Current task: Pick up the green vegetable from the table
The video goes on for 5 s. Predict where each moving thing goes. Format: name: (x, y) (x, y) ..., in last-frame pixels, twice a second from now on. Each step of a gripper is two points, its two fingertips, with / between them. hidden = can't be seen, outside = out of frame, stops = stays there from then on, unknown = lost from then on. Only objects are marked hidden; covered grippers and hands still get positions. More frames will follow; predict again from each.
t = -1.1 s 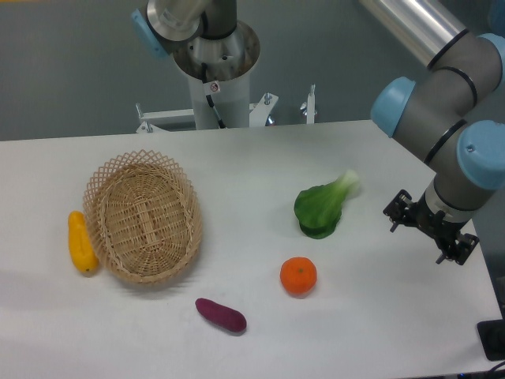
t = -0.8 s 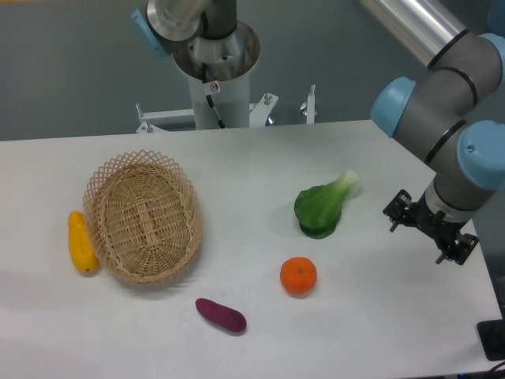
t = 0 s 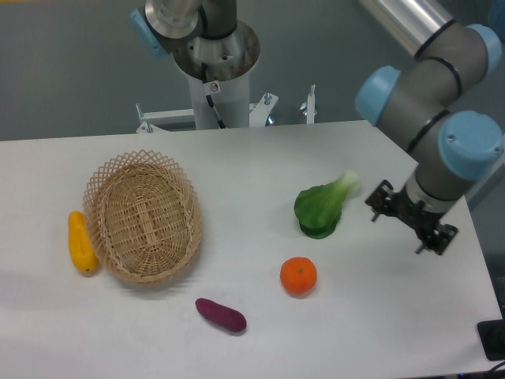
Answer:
green bok choy: (324, 205) (324, 205) (324, 205) (324, 205) (324, 205) (329, 207) (336, 209) (347, 215) (371, 238) (395, 262) (402, 273)
gripper: (420, 250)/(379, 221) (380, 228)/(346, 198) (372, 198)/(345, 168) (364, 196)/(338, 168) (356, 196)/(331, 169) (351, 195)/(331, 175) (348, 191)/(341, 186) (367, 190)/(360, 184) (393, 206)/(385, 200) (414, 224)/(406, 219) (421, 249)/(414, 245)

